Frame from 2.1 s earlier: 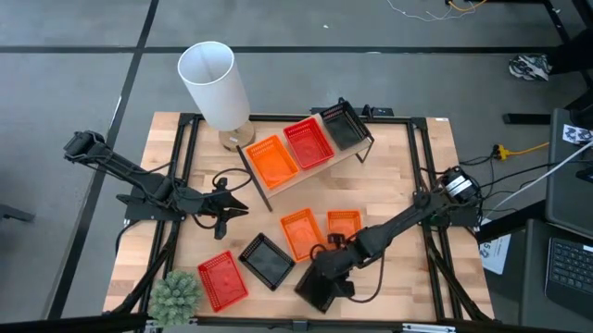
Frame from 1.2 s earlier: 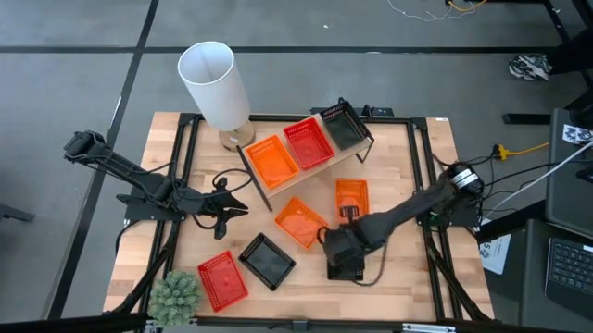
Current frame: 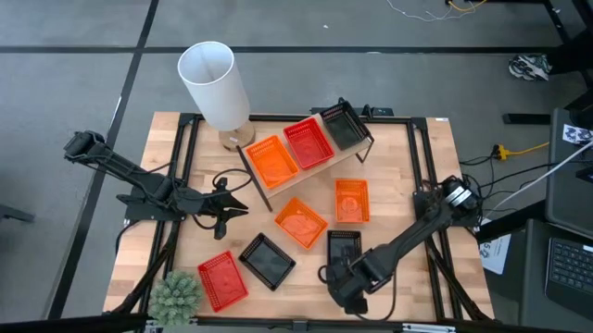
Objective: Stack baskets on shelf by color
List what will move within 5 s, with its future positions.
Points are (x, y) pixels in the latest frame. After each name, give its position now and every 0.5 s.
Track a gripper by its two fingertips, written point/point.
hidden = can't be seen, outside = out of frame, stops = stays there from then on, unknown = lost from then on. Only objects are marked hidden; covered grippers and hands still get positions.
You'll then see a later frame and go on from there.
black basket: (345, 255) (345, 255) (343, 249) (334, 195) (344, 125) (347, 107) (343, 116) (346, 120) stops
robot's right gripper: (345, 290)/(344, 276) (344, 281)/(344, 278) (344, 274)/(344, 274) (334, 220)/(334, 220) (344, 152)/(344, 152) (351, 126)/(351, 126) (354, 134)/(354, 134) (358, 137)/(358, 137) (356, 138)/(355, 135) (357, 137)/(354, 130) (362, 136)/(360, 129)

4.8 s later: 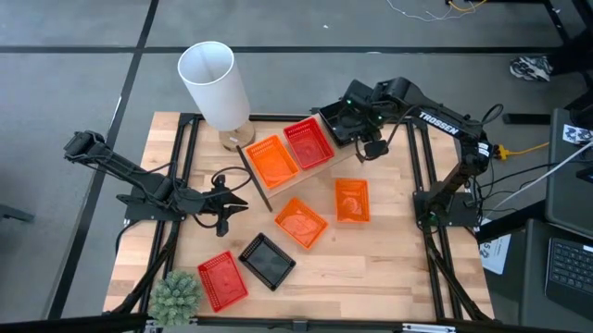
robot's right gripper: (362, 138)/(360, 131) (357, 132)/(356, 125) (357, 140)/(356, 132) (356, 138)/(355, 131) (358, 143)/(357, 135) (350, 134)/(349, 127) (347, 131)/(347, 123) (354, 137)/(354, 130) (353, 141)/(353, 134) (362, 142)/(364, 134) (370, 191)/(370, 183)

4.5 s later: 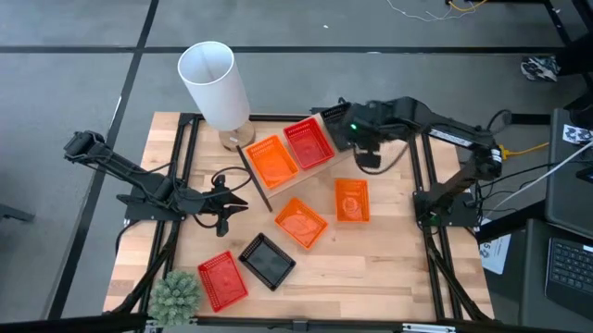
orange basket: (352, 201) (352, 201) (352, 201) (352, 202) (351, 204) (346, 202) (318, 181) (291, 160) (269, 145) (271, 151) (272, 155)
robot's left gripper: (248, 204)/(249, 207) (248, 205)/(249, 208) (248, 205)/(249, 208) (248, 205)/(249, 208) (248, 205)/(249, 208) (248, 205)/(249, 208) (248, 205)/(249, 208) (246, 225)/(245, 229) (241, 232)/(240, 236) stops
robot's right gripper: (362, 142)/(364, 134) (370, 191)/(370, 183) (366, 213)/(366, 204) (356, 222)/(358, 215) (358, 224)/(359, 218) (352, 233)/(352, 233) (326, 223)/(326, 223) (289, 174)/(289, 174) (283, 171)/(283, 171) (287, 174)/(287, 174) (289, 174)/(287, 171)

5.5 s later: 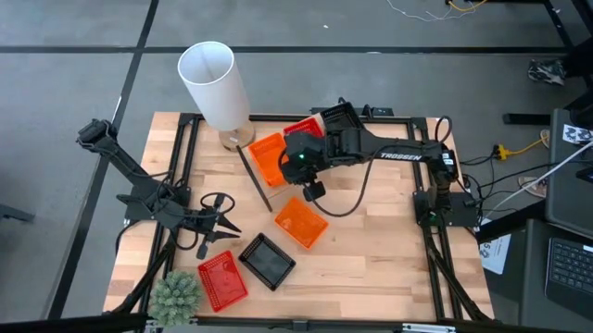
orange basket: (301, 222) (301, 222) (301, 222) (300, 223) (296, 213) (289, 197) (283, 180) (277, 157) (273, 154) (272, 157) (272, 159)
robot's right gripper: (289, 176)/(286, 168) (316, 212)/(313, 205) (321, 241)/(317, 235) (318, 239)/(314, 232) (317, 235)/(317, 235) (315, 237)/(315, 237) (296, 192)/(296, 191) (291, 169)/(291, 169) (290, 176)/(290, 175) stops

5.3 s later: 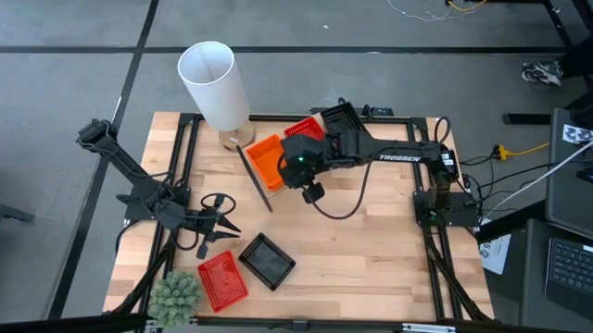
black basket: (267, 262) (267, 262) (267, 262) (267, 262) (299, 256) (322, 253) (327, 254) stops
red basket: (222, 281) (222, 281) (222, 281) (222, 281) (222, 281) (222, 281) (222, 280) (250, 268) (293, 250) stops
robot's left gripper: (241, 232)/(240, 236) (241, 232)/(240, 236) (243, 231)/(242, 235) (260, 255)/(260, 256) (274, 261)/(274, 261) (304, 249)/(304, 249) (234, 277)/(234, 277) (264, 269)/(264, 269) (323, 227)/(323, 227) (285, 237)/(285, 237) (258, 231)/(258, 231)
robot's right gripper: (286, 178)/(283, 172) (298, 191)/(296, 185) (357, 235)/(355, 229) (375, 229)/(376, 222) (371, 198)/(374, 191) (370, 201)/(373, 195) (370, 208)/(373, 201) (370, 218)/(373, 211) (368, 222)/(371, 215) (359, 254)/(360, 247) (331, 272)/(331, 265)

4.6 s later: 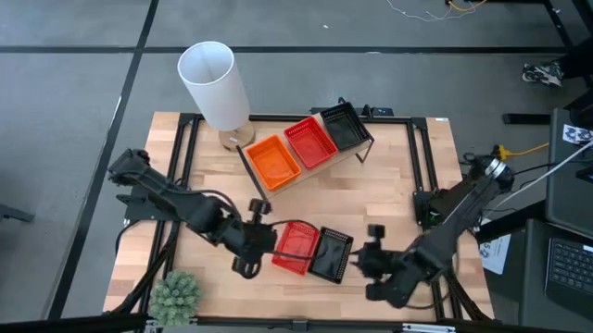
robot's left gripper: (274, 238)/(274, 238) (254, 231)/(254, 231) (238, 221)/(238, 221) (243, 214)/(243, 214) (242, 211)/(242, 211) (235, 211)/(235, 211) (231, 210)/(231, 210) stops
robot's right gripper: (351, 261)/(351, 253) (327, 273)/(328, 266) (320, 272)/(320, 265) (317, 271)/(317, 264) (315, 266)/(315, 259) (315, 266)/(316, 259) (315, 266)/(315, 259) (315, 268)/(316, 261) (316, 274)/(317, 263) (321, 283)/(322, 273) (327, 276)/(328, 266)

